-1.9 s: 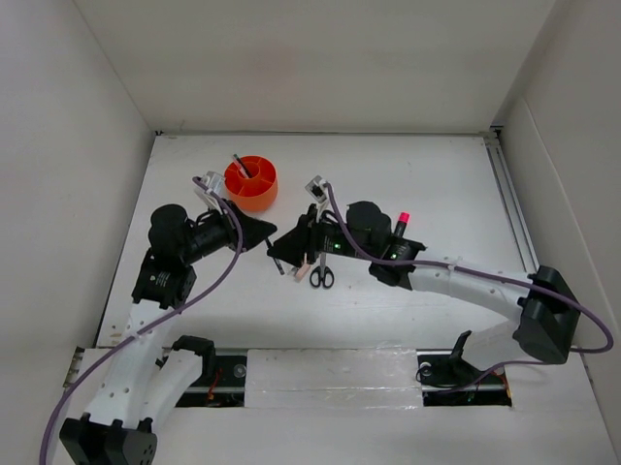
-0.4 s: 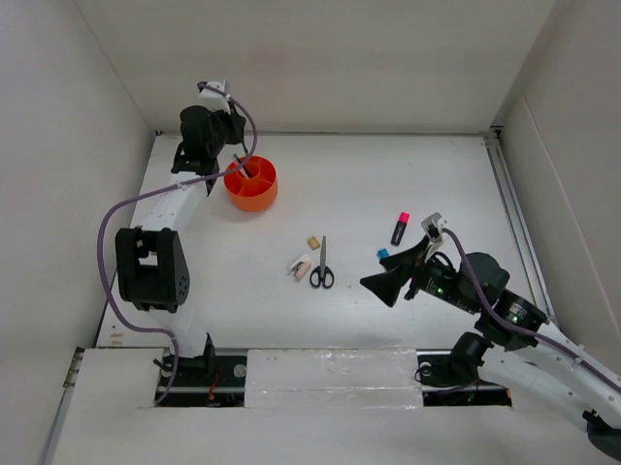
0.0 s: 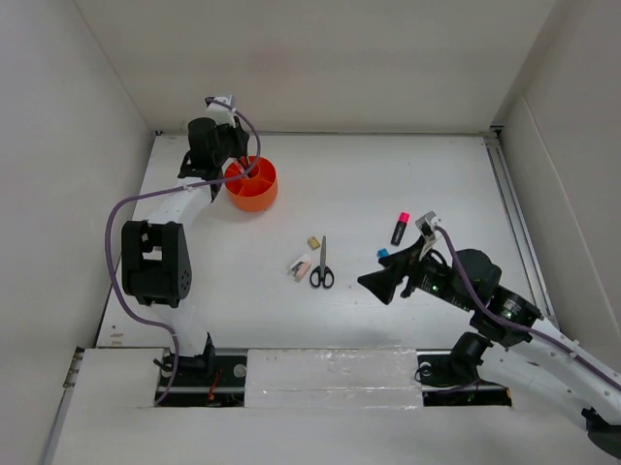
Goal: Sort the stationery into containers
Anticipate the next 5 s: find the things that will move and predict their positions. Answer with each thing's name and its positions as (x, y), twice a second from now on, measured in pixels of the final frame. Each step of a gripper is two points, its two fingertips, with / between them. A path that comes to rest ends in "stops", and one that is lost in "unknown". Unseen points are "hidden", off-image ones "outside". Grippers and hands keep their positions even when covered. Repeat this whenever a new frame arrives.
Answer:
black-handled scissors: (322, 265) (322, 265) (322, 265) (322, 265) (322, 265) (319, 264) (318, 264) (320, 265) (334, 261) (322, 251) (293, 251)
robot's left gripper: (244, 134)/(247, 134) (240, 139)/(254, 140) (222, 105)/(257, 104) (192, 163)/(225, 145) (197, 222)/(230, 206) (194, 219)/(228, 204) (194, 219)/(228, 204) (194, 219)/(228, 204) (226, 221)/(257, 214) (266, 229)/(285, 228) (271, 231)/(287, 228)
robot's right gripper: (358, 278)/(377, 260) (361, 277)/(381, 259) (352, 271)/(379, 264) (348, 279)/(372, 276) (331, 267)/(346, 265) (325, 270)/(339, 269) (327, 275)/(338, 273) (331, 277)/(331, 277) (350, 275)/(350, 275) (341, 258)/(341, 258) (307, 256)/(307, 256)

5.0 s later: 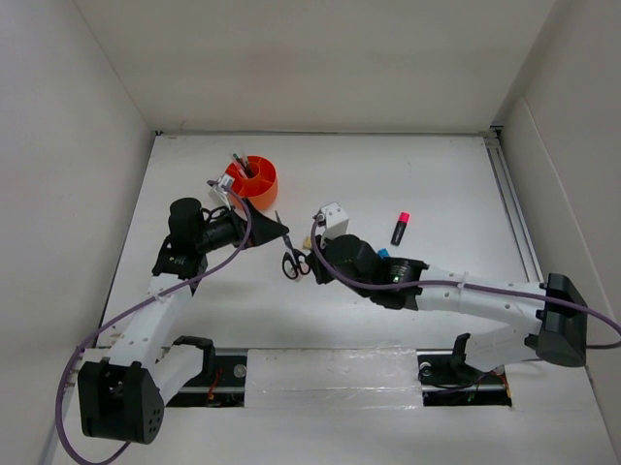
black-handled scissors: (292, 251) (280, 256) (269, 238) (257, 220) (236, 146) (221, 133) (218, 125) (226, 138) (232, 146) (238, 155) (241, 160)
robot's left gripper: (271, 231)/(287, 228) (271, 229)/(282, 226) (276, 226)/(277, 226) (263, 194)/(264, 194) (234, 111)/(236, 111) (220, 98)/(220, 99) (215, 96)/(216, 97) (226, 109)/(227, 109) (234, 122)/(235, 123) (240, 131)/(241, 131) (236, 128)/(248, 133)
robot's right gripper: (307, 256)/(307, 256) (296, 259)/(296, 259) (286, 258)/(286, 258) (277, 248)/(308, 234) (323, 244)/(354, 232) (333, 253)/(363, 240) (326, 263)/(354, 247) (329, 269)/(354, 251) (336, 272)/(360, 255) (338, 276)/(362, 259) (341, 276)/(366, 259)

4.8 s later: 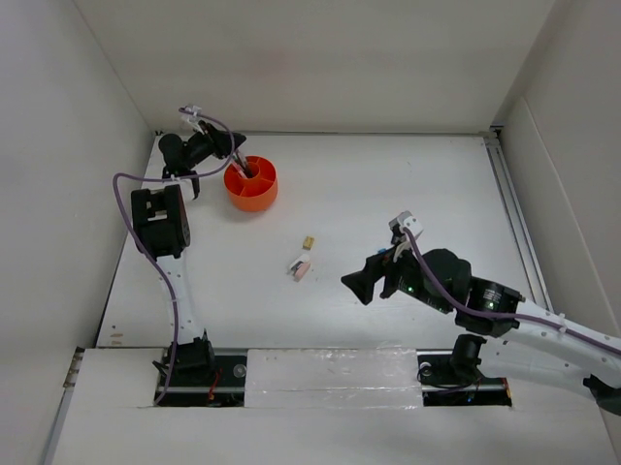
blue-capped highlighter: (390, 266) (390, 266) (390, 266) (390, 266) (390, 266) (390, 266) (384, 266) (331, 244) (276, 230) (245, 233) (235, 235)
robot's left gripper: (241, 133)/(244, 135) (223, 102)/(239, 109) (173, 67)/(205, 47) (184, 206)/(197, 182) (185, 200)/(197, 180) (171, 208)/(187, 183) (167, 205)/(186, 182) (235, 202)/(256, 199) (238, 219)/(260, 214) (237, 220)/(251, 215) (242, 218)/(247, 217)
robot's right gripper: (342, 276)/(366, 258) (339, 276)/(366, 259) (362, 237)/(395, 235) (375, 246)/(406, 246) (380, 262)/(409, 264) (382, 272)/(403, 274) (387, 274)/(396, 274) (335, 250)/(344, 249) (268, 237)/(276, 234) (248, 252)/(256, 248) (238, 247)/(247, 243)

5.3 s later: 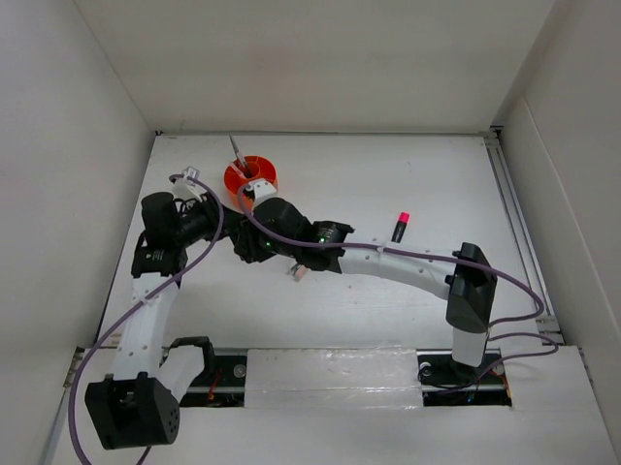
blue-capped highlighter: (233, 233) (223, 219) (202, 183) (205, 166) (214, 168) (220, 171) (225, 175) (229, 179) (233, 182) stops
robot's left gripper: (245, 218)/(247, 217) (221, 194)/(224, 192) (188, 166)/(191, 163) (187, 146)/(190, 143) (200, 150)/(203, 147) (209, 155)/(212, 152) (212, 158)/(215, 155) (217, 163)/(220, 160) (205, 176)/(228, 155) (163, 175)/(180, 145) (195, 195)/(222, 175)
robot's right gripper: (237, 246)/(246, 242) (261, 252)/(288, 241) (319, 247)/(346, 235) (338, 251)/(366, 239) (355, 251)/(383, 239) (360, 252)/(388, 240) (362, 252)/(390, 240) (364, 251)/(392, 239) (364, 249)/(395, 238) (389, 224)/(420, 230) (391, 222)/(416, 228)

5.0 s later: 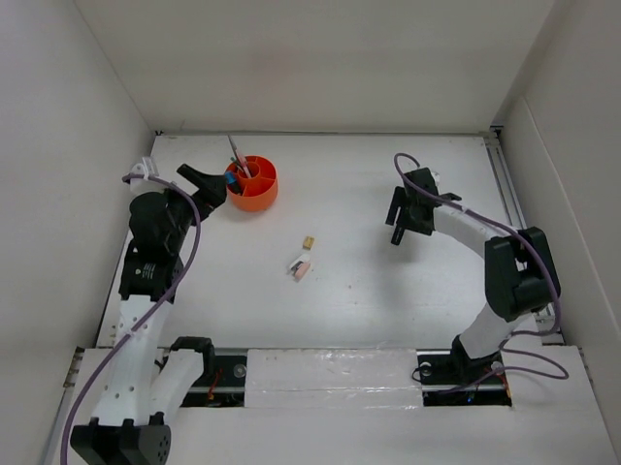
pink-capped highlighter: (400, 229) (400, 229) (399, 229) (394, 230) (387, 233) (341, 225) (288, 218) (263, 222) (255, 221) (252, 218) (224, 176)
robot's left gripper: (196, 196)/(224, 176) (203, 201)/(233, 188) (205, 201)/(236, 190) (205, 202)/(236, 191) (205, 201)/(236, 192) (245, 213)/(268, 206) (252, 214)/(273, 208) (254, 214)/(270, 208) (259, 210)/(261, 209) (246, 199)/(249, 198) (206, 152)/(209, 149)
robot's right gripper: (392, 223)/(416, 229) (390, 218)/(408, 223) (391, 221)/(408, 225) (391, 232)/(406, 235) (393, 234)/(401, 235) (334, 229)/(342, 227) (282, 229)/(290, 225) (264, 235)/(272, 231) (257, 234)/(265, 230) (265, 229)/(294, 217) (327, 242)/(356, 230)

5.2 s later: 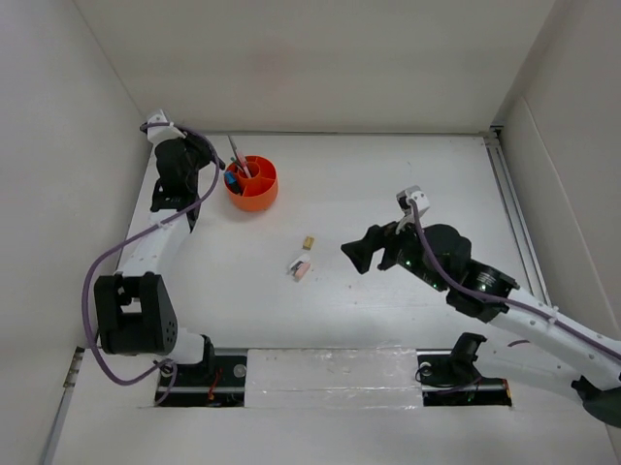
pink-capped highlighter: (212, 157) (216, 164) (222, 172) (228, 178) (231, 180) stops
robot's left gripper: (200, 140)/(203, 138) (208, 140)/(211, 138) (217, 159)/(220, 157) (221, 164)/(225, 162) (203, 169)/(231, 154) (161, 163)/(182, 133) (196, 208)/(227, 190) (191, 217)/(223, 200) stops
robot's right gripper: (342, 244)/(370, 231) (353, 254)/(380, 240) (360, 258)/(387, 244) (365, 260)/(392, 246) (362, 260)/(390, 246) (328, 256)/(361, 252) (306, 229)/(332, 231) (303, 240)/(324, 242) (307, 240)/(323, 242) (307, 244)/(320, 246) (308, 243)/(315, 244)

